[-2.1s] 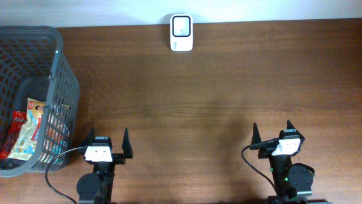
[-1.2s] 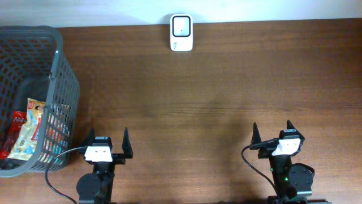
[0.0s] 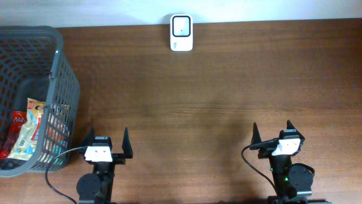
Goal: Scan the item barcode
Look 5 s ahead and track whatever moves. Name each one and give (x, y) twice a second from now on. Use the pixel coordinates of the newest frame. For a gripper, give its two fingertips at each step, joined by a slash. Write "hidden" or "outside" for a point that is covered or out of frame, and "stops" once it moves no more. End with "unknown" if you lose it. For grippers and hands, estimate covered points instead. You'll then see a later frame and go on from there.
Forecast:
small orange tissue pack: (55, 133) (55, 133) (55, 133) hidden (55, 133) (55, 133) (55, 134) (55, 135) (47, 124) (38, 110) (26, 57)
robot's left gripper: (94, 129)/(124, 129) (118, 121)/(147, 137) (99, 117)/(135, 134) (63, 73)/(107, 78) outside/(0, 66) outside/(11, 94) (32, 131)/(47, 117) (44, 138)/(59, 128) (55, 140)/(55, 140) (38, 114)/(38, 114) (15, 68)/(15, 68)

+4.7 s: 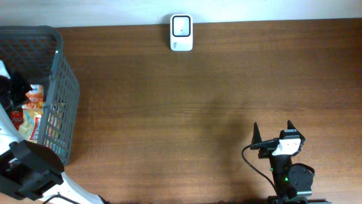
small orange tissue pack: (33, 97) (22, 36) (157, 58) (190, 92) (192, 101) stops
yellow snack bag: (32, 131) (32, 131) (32, 131) (32, 131) (32, 131) hidden (32, 131) (32, 131) (32, 131) (32, 131) (20, 107)
robot's left gripper: (30, 101)/(30, 101) (22, 44)/(22, 44) (145, 61)/(145, 61) (184, 94)/(184, 94) (189, 101)/(199, 99) (104, 56)/(137, 51) outside outside/(27, 100) (13, 124)/(41, 108) (37, 131)/(51, 125) (33, 103)/(33, 103)

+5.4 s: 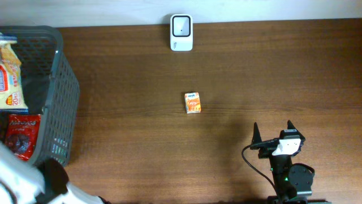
yellow snack bag: (5, 75) (36, 93) (75, 87) (115, 78) (139, 91) (159, 103) stops
robot's left gripper: outside (21, 80)/(21, 80) (51, 66)/(51, 66) (126, 67)/(126, 67) (159, 90)/(159, 90) (155, 90)/(171, 89) (96, 39)/(133, 31) outside outside/(9, 101) (9, 136)/(34, 124) (21, 139)/(40, 130)

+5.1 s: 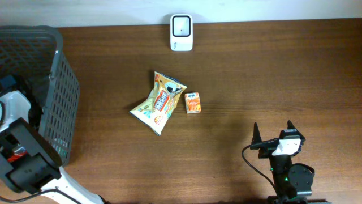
red candy bag: (20, 138) (19, 113) (30, 95) (90, 99) (151, 103) (181, 104) (187, 104) stops
robot's left gripper: (22, 139)/(38, 131) (31, 140)/(31, 139) (6, 61)/(7, 61) (130, 39)/(131, 39) (182, 83)/(182, 83) (168, 79)/(194, 79) (41, 53)/(75, 38) outside/(2, 97) (17, 153)/(36, 131) (42, 162)/(56, 146) (55, 151)/(55, 151)

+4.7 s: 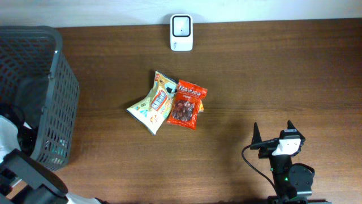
small teal tissue pack: (57, 151) (57, 152) (53, 145) (50, 138) (50, 138) (51, 138) (27, 110) (66, 74) (119, 84) (175, 106) (171, 115)
robot's left gripper: (48, 161)/(60, 147) (56, 150)/(56, 150) (6, 108)/(6, 108) (19, 136)/(30, 122) (40, 137)/(58, 122) (51, 144)/(58, 138) (28, 109)/(29, 108) (55, 69)/(57, 68) (165, 80)/(166, 80) (162, 97)/(178, 97) (145, 55)/(179, 53)

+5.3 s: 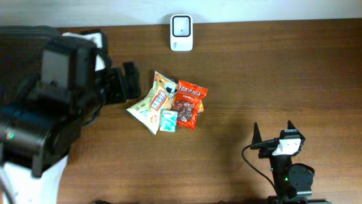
small orange tissue pack: (196, 103) (196, 103) (196, 103) (196, 103) (196, 103) (196, 103) hidden hidden hidden hidden (205, 100)
red candy bag: (187, 104) (187, 104) (187, 104) (187, 104) (187, 104) (186, 104) (185, 104) (183, 104) (206, 92) (236, 76) (260, 63)
robot's left gripper: (97, 77)/(136, 70) (46, 101)/(82, 78) (36, 97)/(65, 69) (38, 103)/(67, 75) stops
robot's right gripper: (256, 123)/(286, 121) (256, 123)/(286, 121) (236, 137)/(264, 117) (231, 126)/(254, 103) (209, 91)/(216, 87) (199, 94)/(221, 99) (188, 104)/(210, 109) (183, 112)/(194, 114) (201, 106)/(202, 106) (250, 70)/(250, 70) (251, 93)/(252, 93)

